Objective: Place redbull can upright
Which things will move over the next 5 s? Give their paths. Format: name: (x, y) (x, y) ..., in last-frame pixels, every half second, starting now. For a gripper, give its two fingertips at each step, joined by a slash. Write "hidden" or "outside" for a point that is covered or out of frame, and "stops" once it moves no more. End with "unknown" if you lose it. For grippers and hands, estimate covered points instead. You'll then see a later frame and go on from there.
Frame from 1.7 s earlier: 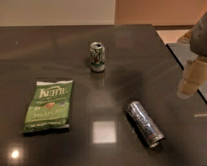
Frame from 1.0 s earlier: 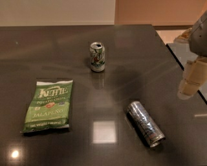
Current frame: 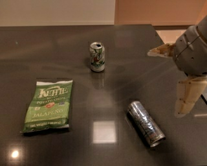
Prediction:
blue and silver Red Bull can: (146, 124) (146, 124) (146, 124) (146, 124) (146, 124) (146, 124) (146, 124) (146, 123) (146, 121) (143, 116) (135, 100)
robot gripper with beige fingers: (148, 54)/(178, 116) (139, 68)/(181, 125) (130, 83)/(185, 133) (127, 95)/(185, 131) (124, 106)/(184, 128) (122, 118)/(183, 124) (125, 126)/(176, 121) (130, 130)/(169, 120) (134, 127)/(160, 120) (133, 121)/(152, 117) (124, 103)/(145, 104)

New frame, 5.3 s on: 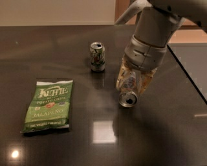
blue and silver Red Bull can: (129, 88) (127, 81) (130, 79) (134, 84) (136, 86) (133, 83) (131, 81) (131, 82) (132, 83) (132, 87) (132, 89)
robot gripper with beige fingers: (118, 89)/(140, 94) (117, 78)/(135, 90) (122, 71)/(134, 88) (128, 73)/(135, 92) (133, 73)/(133, 93) (132, 71)/(131, 89) (132, 70)/(130, 86) (133, 73)/(130, 87) (135, 75)/(131, 89) (135, 79)/(131, 92) (135, 80)/(131, 94)

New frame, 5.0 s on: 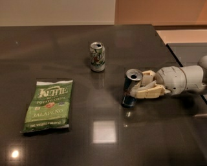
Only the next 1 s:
robot gripper with beige fingers: (135, 80)/(131, 94) (134, 79)/(130, 93) (133, 76)/(128, 92)

